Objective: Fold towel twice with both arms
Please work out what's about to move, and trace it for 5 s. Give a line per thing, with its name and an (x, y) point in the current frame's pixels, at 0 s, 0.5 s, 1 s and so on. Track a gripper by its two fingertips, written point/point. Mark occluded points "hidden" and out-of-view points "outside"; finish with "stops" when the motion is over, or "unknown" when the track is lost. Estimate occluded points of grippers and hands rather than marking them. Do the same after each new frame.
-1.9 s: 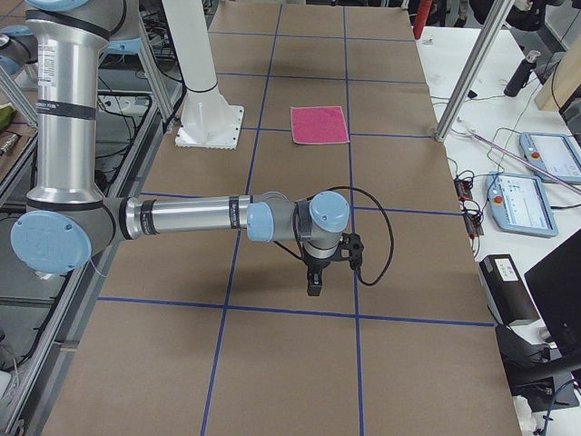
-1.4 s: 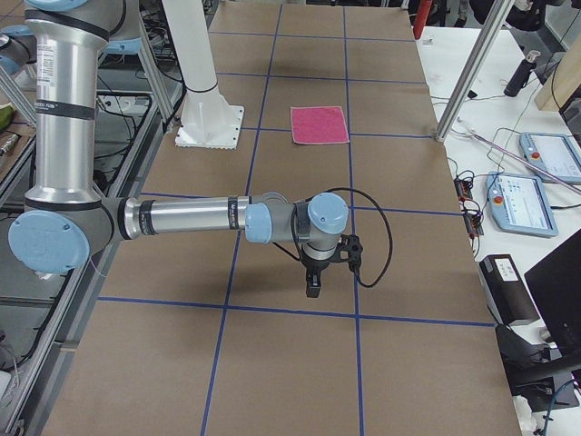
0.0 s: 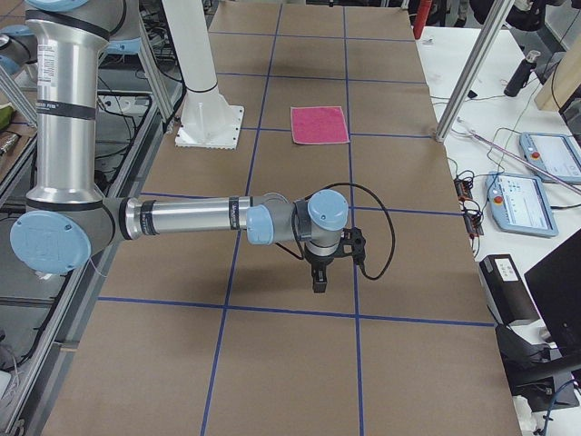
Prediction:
robot's right gripper: (314, 257)/(317, 286) (314, 254)/(317, 283) (315, 235)/(317, 263) (320, 196)/(318, 220) (319, 156)/(311, 176) (305, 129)/(296, 146) (298, 126)/(289, 142) (296, 130)/(287, 144) (296, 132)/(288, 145) stops

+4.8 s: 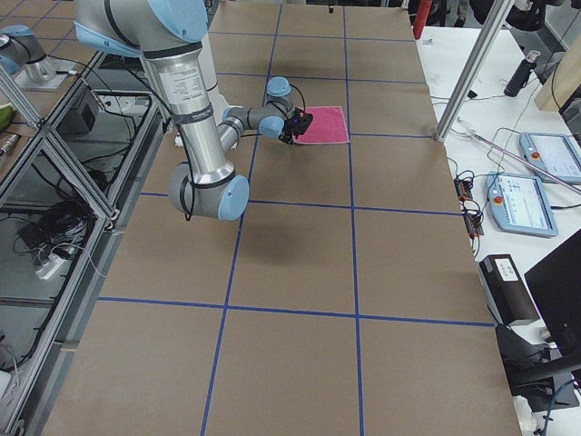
pink and grey towel: (320, 125) (320, 125) (319, 125) (318, 126) (316, 127) (312, 129) (310, 130) stops
robot's left gripper: (328, 10)/(329, 15) (328, 10)/(329, 15) (328, 10)/(329, 15) (330, 11)/(332, 17) (332, 30)/(337, 35) (321, 56)/(328, 62) (303, 86)/(312, 91) (288, 100)/(295, 105) (280, 105)/(286, 110) (278, 108)/(283, 112) (279, 111)/(284, 115)
robot's right gripper: (296, 136)/(291, 143) (296, 138)/(292, 144) (295, 140)/(294, 141) (294, 139)/(294, 139) (291, 136)/(291, 136) (283, 136)/(283, 136) (281, 137)/(281, 137) (280, 138)/(280, 138) (279, 140)/(279, 140) stops

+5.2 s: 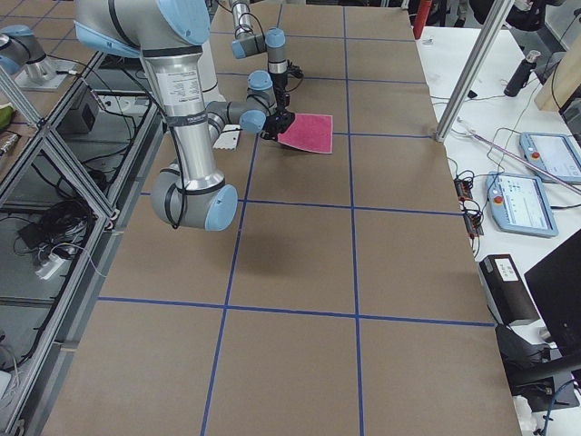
robot's left gripper: (279, 111)/(283, 115) (279, 113)/(282, 115) (279, 113)/(281, 115) (281, 113)/(281, 113) (280, 110)/(280, 110) (282, 109)/(282, 109) (298, 105)/(298, 105) (311, 108)/(311, 108) (318, 109)/(318, 109) (322, 110)/(322, 110) (326, 113)/(326, 113)
robot's right gripper: (276, 140)/(276, 140) (276, 139)/(276, 139) (276, 139)/(276, 139) (276, 140)/(276, 140) (275, 140)/(275, 140) (276, 139)/(276, 139) (287, 137)/(287, 137) (304, 138)/(304, 138) (313, 140)/(313, 140) (319, 142)/(319, 142) (321, 142)/(321, 142)

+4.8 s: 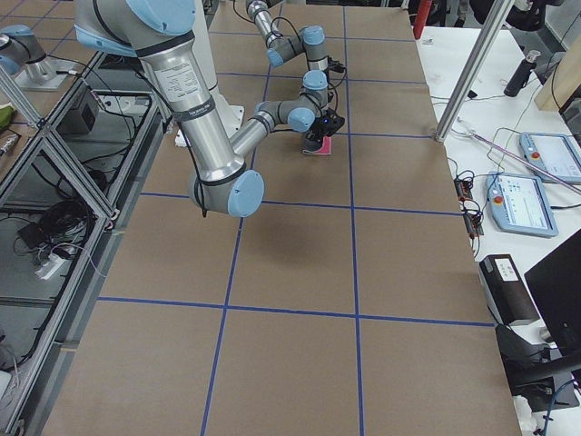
robot's left gripper: (325, 112)/(325, 112) (327, 113)/(327, 113) (327, 111)/(330, 113) (323, 106)/(335, 112) stops
robot's right gripper: (321, 142)/(321, 142) (322, 142)/(322, 142) (324, 142)/(324, 142) (330, 137)/(322, 144) (329, 130)/(313, 142) (318, 137)/(301, 145) (312, 143)/(300, 149) (311, 146)/(300, 150) (307, 148)/(304, 149) (305, 143)/(305, 143) (295, 134)/(295, 134)

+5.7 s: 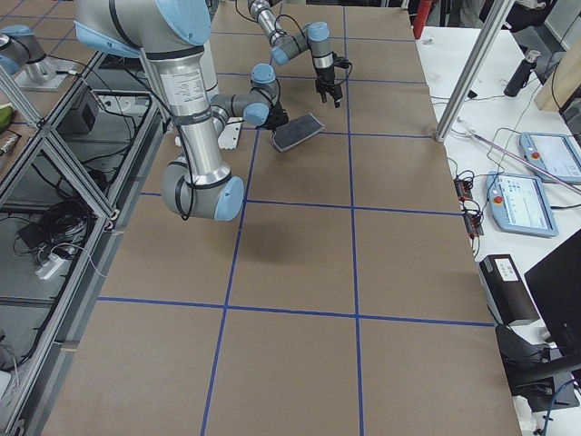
pink and grey towel: (298, 132) (297, 132) (296, 133) (295, 134) (295, 134) (294, 133) (299, 132) (309, 131) (319, 130) stops
robot's left gripper: (325, 104)/(336, 109) (320, 104)/(331, 109) (311, 111)/(319, 115) (307, 114)/(313, 118) (306, 116)/(310, 119) (308, 118)/(308, 118) (315, 115)/(315, 116) (331, 117)/(331, 117) (345, 120)/(346, 121) (351, 116)/(356, 118) (338, 108)/(348, 112)
robot's right gripper: (274, 130)/(274, 131) (283, 121)/(270, 126) (303, 118)/(284, 126) (307, 120)/(288, 129) (307, 121)/(288, 129) (307, 120)/(288, 129) (309, 120)/(290, 129) (313, 121)/(293, 130) (315, 122)/(295, 131) (318, 121)/(298, 130) (325, 118)/(305, 128)

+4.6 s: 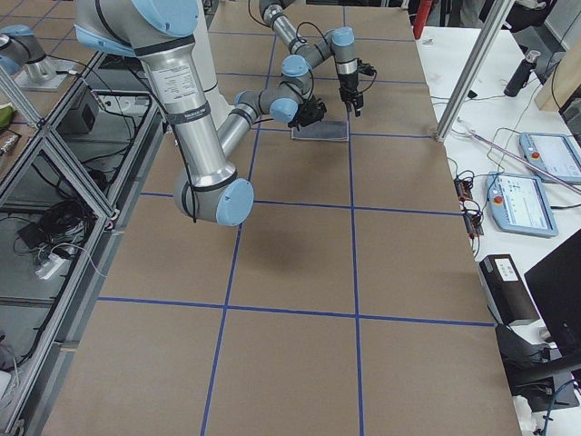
pink and grey towel: (320, 130) (320, 130) (320, 130) (320, 130) (320, 130) (320, 130) (319, 130) (319, 130) (326, 130) (335, 131) (341, 131)
robot's left gripper: (349, 114)/(356, 117) (330, 106)/(341, 109) (303, 108)/(312, 110) (290, 116)/(297, 118) (289, 120)/(294, 122) (291, 122)/(293, 123) (293, 121)/(293, 121) (293, 118)/(293, 118) (306, 115)/(306, 115) (335, 115)/(335, 115) (355, 120)/(355, 120)
robot's right gripper: (319, 120)/(299, 129) (328, 118)/(308, 128) (330, 124)/(312, 137) (329, 128)/(312, 142) (329, 130)/(312, 144) (329, 130)/(312, 144) (329, 130)/(312, 144) (330, 130)/(314, 144) (335, 134)/(317, 148) (339, 139)/(322, 153) (341, 141)/(324, 155)

